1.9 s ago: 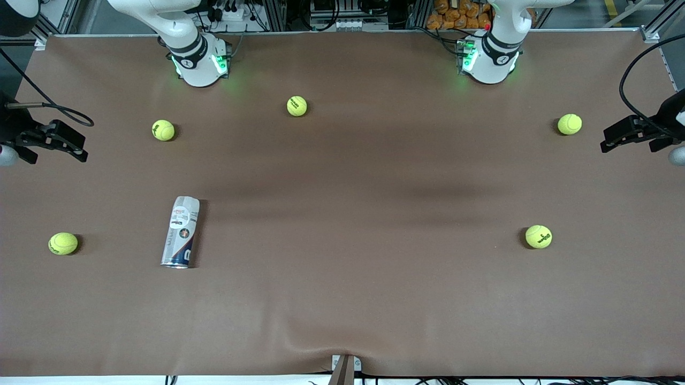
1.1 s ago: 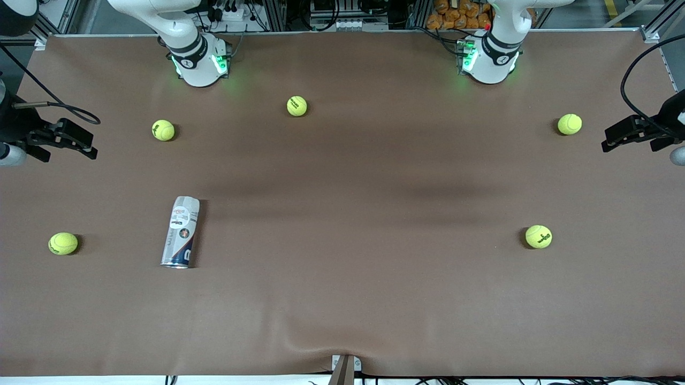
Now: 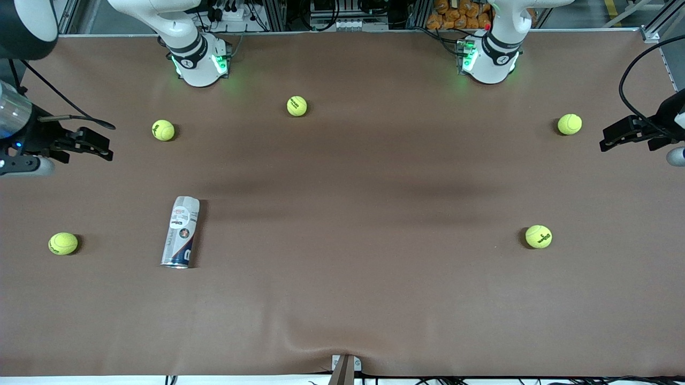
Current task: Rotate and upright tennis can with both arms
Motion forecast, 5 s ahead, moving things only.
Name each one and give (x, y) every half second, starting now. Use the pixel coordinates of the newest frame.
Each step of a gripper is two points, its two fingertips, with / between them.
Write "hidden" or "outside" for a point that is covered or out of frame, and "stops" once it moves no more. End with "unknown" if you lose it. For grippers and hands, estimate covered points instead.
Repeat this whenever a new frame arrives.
clear tennis ball can: (181, 232) (181, 232) (181, 232) (181, 232) (181, 232) (179, 232) (179, 233) (181, 234) (195, 248) (274, 237) (315, 223)
robot's right gripper: (70, 159)/(110, 156) (90, 172)/(127, 170) (132, 195)/(164, 197) (153, 213)/(183, 214) (160, 218)/(189, 218) (165, 217)/(193, 217) (170, 217)/(193, 217) (175, 219)/(190, 218) (185, 231)/(200, 227) (255, 227)/(267, 218) (304, 218)/(310, 206)

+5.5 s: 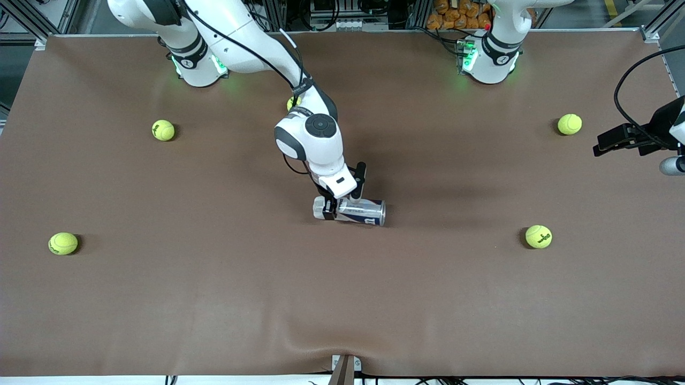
robot's left gripper: (596, 153)/(638, 152) (583, 158)/(619, 157) (570, 160)/(602, 160) (550, 168)/(573, 169) (530, 179)/(544, 178) (498, 193)/(505, 190) (460, 206)/(468, 202) (435, 211)/(443, 210) (415, 216)/(424, 215) (403, 218)/(410, 217) (386, 219)/(394, 219)
robot's right gripper: (333, 217)/(335, 205) (335, 220)/(339, 197) (341, 220)/(345, 197) (306, 217)/(317, 190) (150, 234)/(184, 207) (62, 227)/(109, 219) (32, 187)/(79, 188) (35, 156)/(79, 157) stops

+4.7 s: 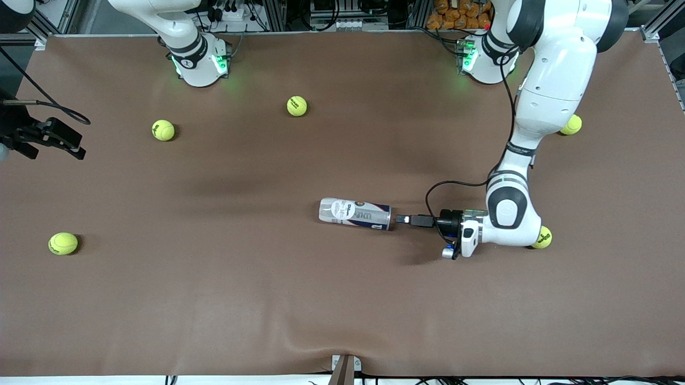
clear tennis ball can: (355, 214) (355, 214) (355, 214) (350, 214) (344, 213) (346, 208) (349, 200) (349, 195) (350, 190) (350, 185) (347, 179)
robot's left gripper: (396, 219)/(403, 219) (383, 219)/(391, 219) (374, 219)/(379, 219) (375, 220)/(375, 220) (364, 220)/(365, 220) (362, 215)/(363, 214) (357, 205)/(359, 205) (349, 197)/(350, 197) (344, 191)/(345, 190) (345, 183)/(346, 183) (337, 177)/(339, 177)

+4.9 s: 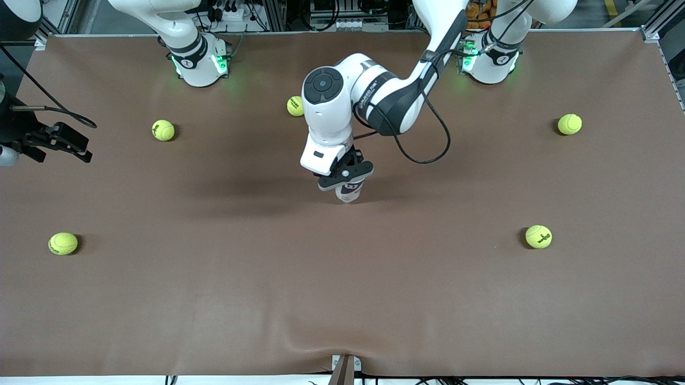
robot's left gripper: (339, 178)/(340, 178) (334, 175)/(335, 174) (335, 176)/(336, 175) (332, 176)/(334, 175) (329, 177)/(335, 175) (322, 178)/(338, 173) (318, 167)/(350, 155) (347, 170)/(382, 159) (390, 188)/(428, 177) (452, 203)/(492, 193) (513, 212)/(555, 202)
robot's right gripper: (46, 158)/(88, 158) (46, 159)/(88, 159) (47, 160)/(89, 160) (48, 160)/(90, 161) (47, 162)/(89, 162) (46, 162)/(89, 163) (49, 164)/(91, 164) (58, 165)/(99, 165) (57, 163)/(99, 163) (50, 153)/(93, 153) (50, 153)/(92, 153)

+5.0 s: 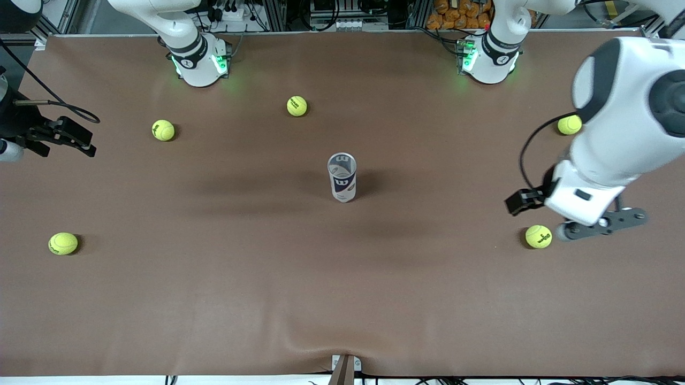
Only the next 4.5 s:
robot's left gripper: (515, 212)/(557, 202) (577, 212)/(622, 207) (594, 210)/(640, 207) (594, 208)/(639, 205) (588, 167)/(630, 163) (614, 145)/(657, 139) (610, 145)/(654, 140) (616, 144)/(660, 138) (610, 142)/(654, 137) (607, 142)/(651, 138)

